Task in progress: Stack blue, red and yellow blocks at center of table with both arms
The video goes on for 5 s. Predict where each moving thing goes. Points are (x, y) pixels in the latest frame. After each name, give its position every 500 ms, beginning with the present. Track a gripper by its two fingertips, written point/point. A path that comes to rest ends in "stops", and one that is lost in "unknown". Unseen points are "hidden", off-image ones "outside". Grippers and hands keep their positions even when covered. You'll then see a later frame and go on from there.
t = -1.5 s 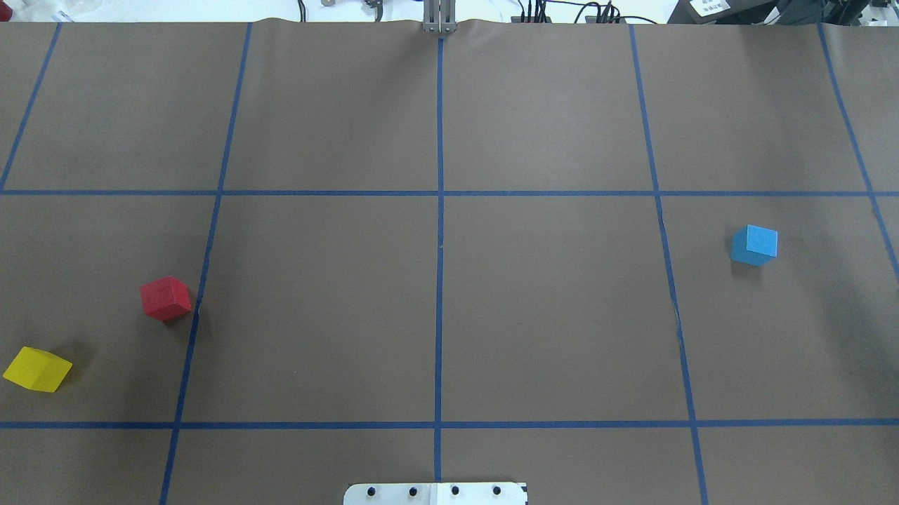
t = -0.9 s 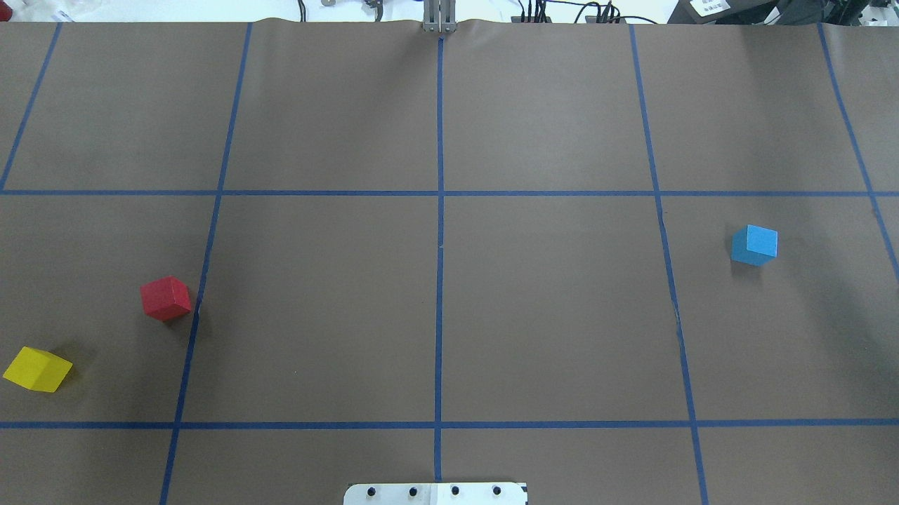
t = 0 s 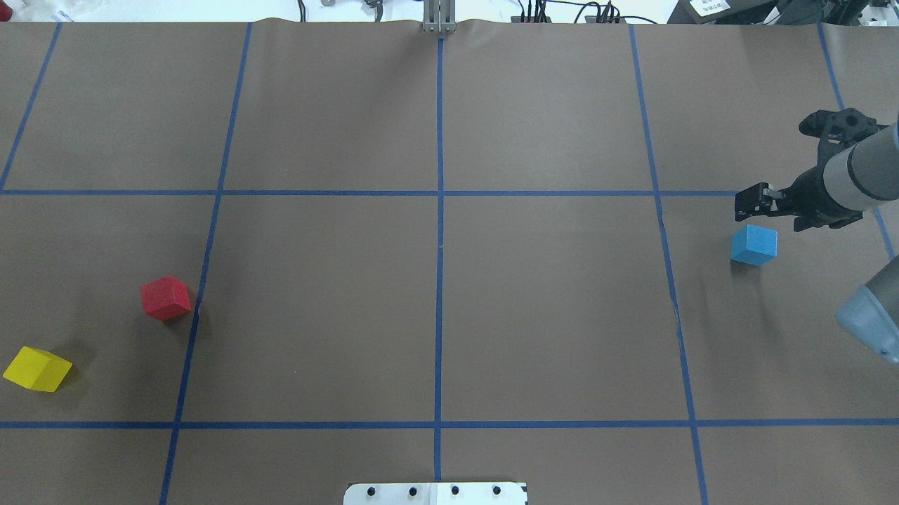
blue block: (754, 245) (754, 245) (754, 245) (731, 232) (630, 215) (511, 223) (447, 249) (436, 256) stops
robot's left gripper: outside outside outside outside outside outside outside outside outside (20, 182)/(72, 186) (120, 256)/(175, 245)
robot's right gripper: (739, 213)/(794, 222) (739, 231)/(791, 238) (738, 238)/(785, 245) (721, 228)/(750, 232) (617, 201)/(646, 203) (498, 217)/(528, 217) (422, 245)/(452, 246) (422, 256)/(455, 257) (455, 171)/(509, 175) (594, 92)/(649, 89) (728, 89)/(779, 77)

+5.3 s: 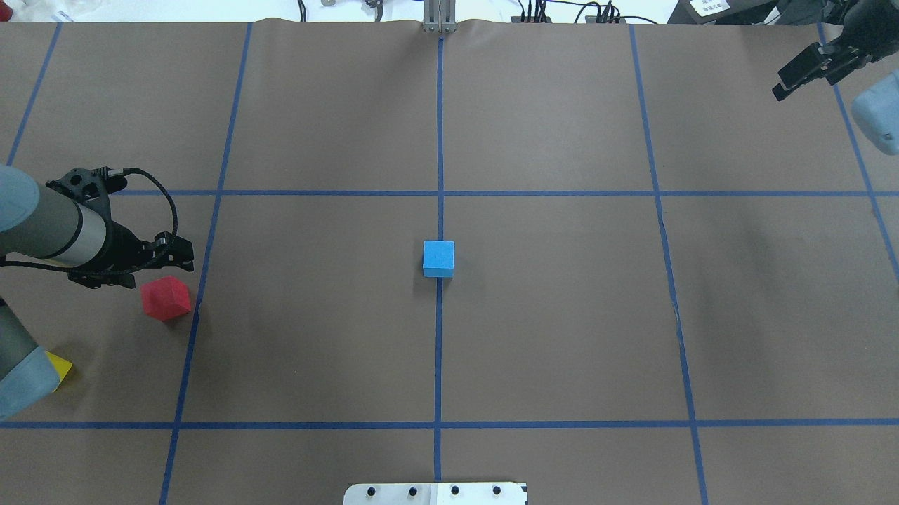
red block: (166, 299) (178, 295) (190, 290) (204, 286) (290, 265) (376, 244) (435, 231) (437, 240) (439, 248) stops
robot's left gripper: (137, 280)/(191, 266) (142, 295)/(195, 281) (160, 305)/(197, 297) (194, 289)/(226, 285) (310, 240)/(344, 237) (402, 227)/(434, 225) (423, 234)/(454, 235) (424, 240)/(455, 242) (428, 251)/(459, 253) (422, 253)/(453, 255) (421, 254)/(452, 256)
robot's right gripper: (775, 95)/(824, 80) (793, 99)/(841, 82) (794, 100)/(843, 83) (796, 101)/(844, 84) (826, 112)/(876, 98) (874, 125)/outside stops

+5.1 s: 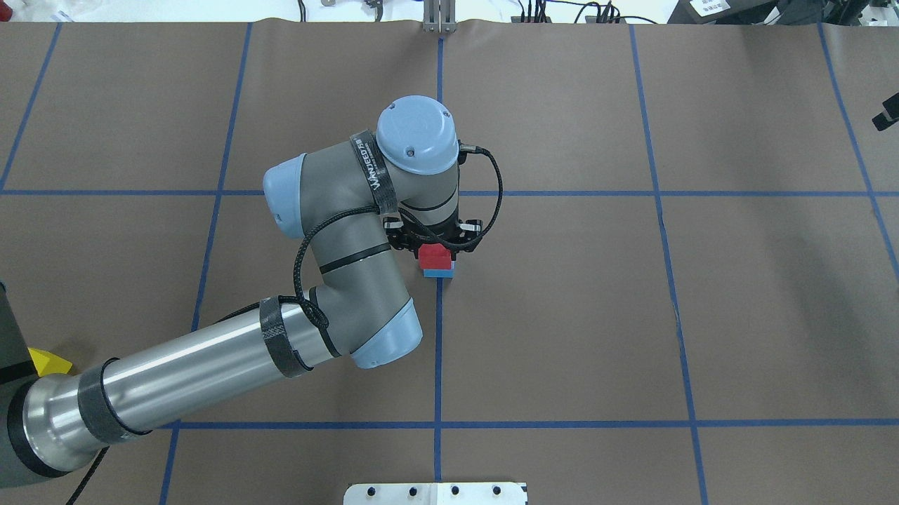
robot's left gripper: (422, 255)/(453, 256) (423, 256)/(455, 257) (425, 255)/(456, 257) (427, 255)/(459, 256) (423, 254)/(463, 255) (408, 248)/(463, 250) (291, 256)/(349, 264) (89, 267)/(144, 290) outside/(33, 342) outside/(24, 355) (0, 358)/(50, 374)

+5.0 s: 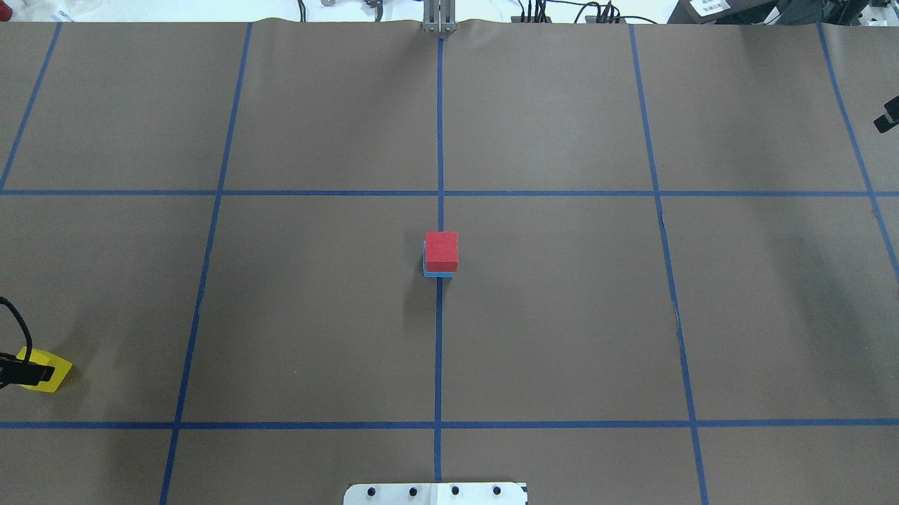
yellow block: (38, 369) (38, 369) (42, 369) (48, 370) (118, 325) (211, 264) (304, 205) (395, 178) (422, 197) (440, 217) (440, 239)
robot's left gripper: (0, 358)/(50, 374) (4, 362)/(52, 380) (22, 361)/(67, 380) (37, 367)/(67, 380) (62, 358)/(89, 368) (178, 270)/(209, 278) (296, 205)/(328, 208) (392, 175)/(425, 177) (427, 198)/(460, 200) (424, 220)/(458, 223) (424, 246)/(458, 250)
robot's right gripper: (879, 127)/outside (880, 128)/outside (880, 129)/outside (880, 128)/outside (879, 127)/outside (879, 127)/outside (879, 126)/outside (892, 135)/outside outside stops

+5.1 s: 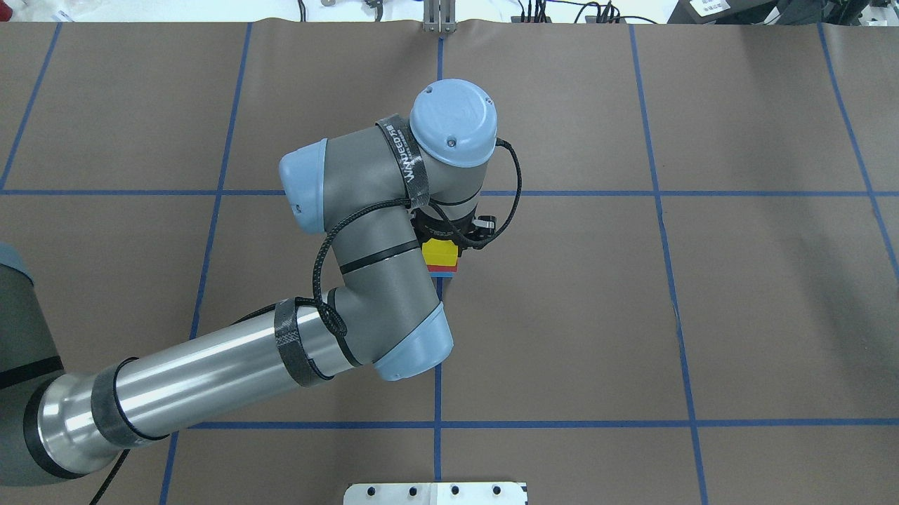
robot's left gripper: (424, 249)/(458, 252) (425, 250)/(458, 253) (425, 250)/(458, 253) (425, 248)/(458, 252) (424, 247)/(458, 251) (413, 242)/(470, 248) (359, 201)/(420, 207) (115, 132)/(169, 151) outside outside outside

